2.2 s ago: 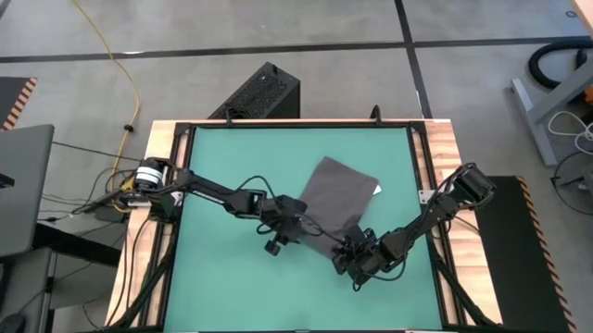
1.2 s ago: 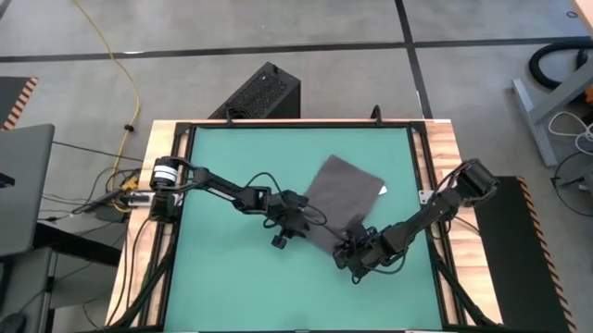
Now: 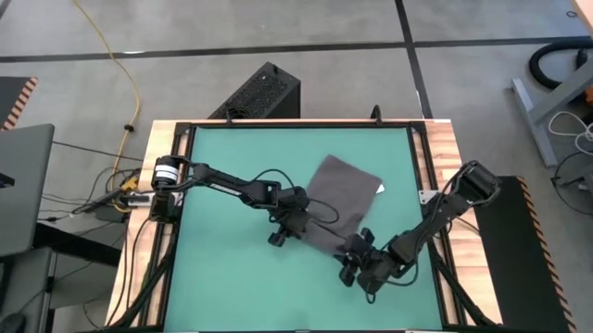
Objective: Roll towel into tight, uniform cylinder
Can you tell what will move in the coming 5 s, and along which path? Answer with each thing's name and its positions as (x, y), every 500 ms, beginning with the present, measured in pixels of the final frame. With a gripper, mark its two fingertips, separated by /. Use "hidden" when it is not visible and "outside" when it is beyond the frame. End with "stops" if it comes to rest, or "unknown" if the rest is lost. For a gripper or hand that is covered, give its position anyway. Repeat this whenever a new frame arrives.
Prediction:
gray towel: (337, 205) (335, 204) (333, 206) (332, 208) (332, 208) (335, 210) (335, 210) (333, 210) (332, 209) (333, 212) (337, 221)
robot's left gripper: (299, 233)/(295, 240) (298, 234)/(294, 240) (287, 225)/(284, 230) (300, 229)/(298, 233) (310, 232)/(306, 237) (308, 225)/(305, 230) (306, 226)/(303, 231) (305, 226)/(302, 231) (305, 227)/(302, 232) (317, 227)/(314, 232) (331, 211)/(329, 216)
robot's right gripper: (332, 256)/(336, 249) (333, 247)/(337, 243) (336, 258)/(339, 254) (336, 259)/(339, 255) (333, 262)/(338, 255) (333, 280)/(335, 266) (342, 277)/(340, 263) (343, 265)/(341, 252) (344, 255)/(344, 246) (342, 261)/(342, 261) (345, 268)/(345, 267)

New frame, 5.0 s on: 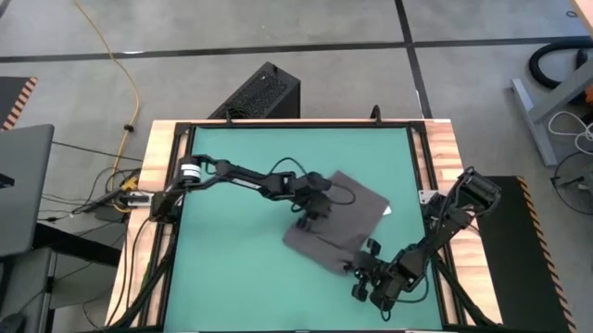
gray towel: (337, 221) (341, 218) (346, 217) (349, 216) (349, 216) (349, 216) (349, 216) (346, 216) (341, 215) (337, 215) (334, 214)
robot's left gripper: (331, 211)/(329, 216) (329, 203)/(328, 208) (329, 229)/(325, 233) (305, 227)/(305, 227) (309, 225)/(303, 235) (314, 221)/(305, 235) (318, 220)/(311, 232) (309, 224)/(309, 225) (296, 233)/(296, 233) (295, 229)/(294, 230) (295, 227)/(295, 227)
robot's right gripper: (345, 268)/(345, 267) (354, 263)/(355, 262) (353, 262)/(353, 262) (353, 260)/(353, 260) (353, 260)/(354, 260) (353, 261)/(354, 260) (353, 261)/(354, 261) (353, 261)/(353, 261) (348, 261)/(351, 259) (351, 273)/(357, 266) (330, 264)/(333, 250)

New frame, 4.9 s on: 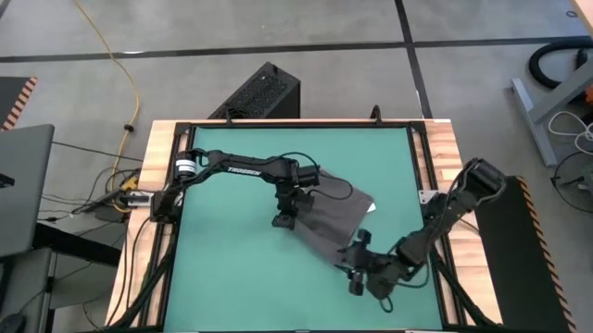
gray towel: (334, 215) (334, 213) (331, 213) (324, 222) (323, 226) (324, 226) (327, 225) (328, 223) stops
robot's left gripper: (295, 227)/(295, 227) (296, 226)/(296, 227) (294, 231)/(294, 231) (283, 241)/(283, 242) (290, 228)/(286, 235) (310, 204)/(305, 211) (318, 192)/(316, 197) (312, 182)/(312, 185) (316, 192)/(315, 194) (305, 220)/(305, 220) (299, 220)/(299, 220)
robot's right gripper: (335, 267)/(337, 253) (328, 263)/(332, 250) (333, 257)/(336, 247) (330, 263)/(330, 261) (336, 253)/(336, 253) (337, 251)/(338, 251) (339, 248)/(339, 247) (340, 251)/(341, 250) (339, 248)/(339, 248) (338, 249)/(339, 248) (332, 249)/(335, 247)

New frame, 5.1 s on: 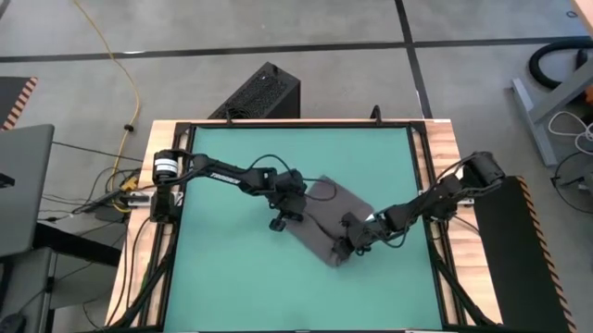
robot's left gripper: (299, 221)/(299, 221) (297, 221)/(297, 221) (296, 221)/(296, 221) (292, 224)/(292, 224) (278, 239)/(278, 239) (283, 245)/(283, 245) (299, 245)/(293, 255) (299, 240)/(293, 252) (294, 238)/(294, 240) stops
robot's right gripper: (332, 250)/(336, 247) (344, 239)/(349, 235) (332, 243)/(334, 240) (338, 239)/(340, 237) (342, 249)/(344, 247) (342, 248)/(343, 246) (342, 248)/(343, 246) (341, 248)/(342, 246) (341, 245)/(342, 243) (344, 253)/(345, 251) (339, 264)/(340, 251)

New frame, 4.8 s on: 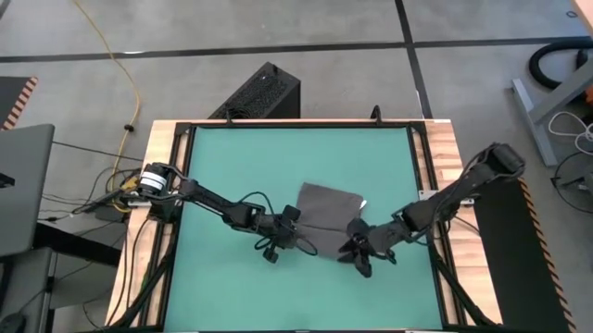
gray towel: (327, 220) (327, 220) (327, 220) (326, 221) (313, 236) (310, 242) (310, 244) (310, 245) (310, 245) (313, 241) (314, 236)
robot's left gripper: (295, 239)/(294, 241) (295, 239)/(294, 241) (295, 239)/(294, 241) (294, 240)/(293, 242) (281, 257)/(280, 258) (267, 267)/(265, 268) (265, 239)/(260, 245) (302, 259)/(297, 266) (309, 263)/(304, 270) (309, 255)/(306, 260) (303, 248)/(303, 248)
robot's right gripper: (338, 261)/(339, 252) (336, 263)/(339, 250) (347, 265)/(350, 251) (345, 260)/(349, 247) (343, 268)/(343, 267) (331, 282)/(331, 281) (334, 273)/(335, 273) (332, 269)/(332, 269) (331, 269)/(332, 268) (329, 267)/(331, 264) (327, 263)/(332, 257)

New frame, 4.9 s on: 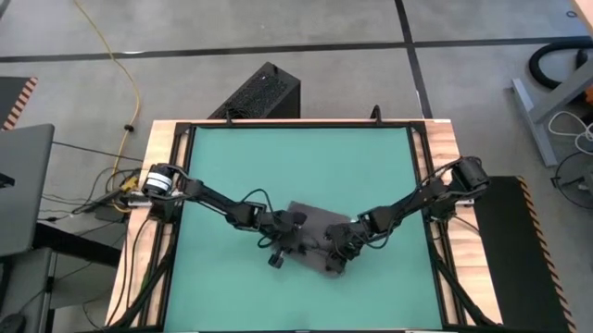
gray towel: (315, 238) (312, 229) (309, 227) (307, 227) (302, 232) (303, 234) (303, 237) (307, 237) (308, 237) (312, 234) (307, 232)
robot's left gripper: (304, 251)/(303, 251) (301, 243)/(301, 243) (300, 239)/(300, 239) (299, 242)/(299, 242) (296, 246)/(296, 246) (282, 238)/(280, 241) (286, 243)/(279, 250) (301, 249)/(294, 261) (301, 244)/(294, 257) (295, 245)/(294, 248) (288, 247)/(287, 249)
robot's right gripper: (326, 268)/(331, 262) (337, 252)/(341, 245) (328, 253)/(329, 243) (327, 255)/(329, 243) (323, 263)/(324, 260) (325, 265)/(326, 263) (326, 263)/(326, 261) (325, 262)/(326, 261) (324, 260)/(325, 259) (320, 263)/(323, 256) (330, 249)/(334, 241)

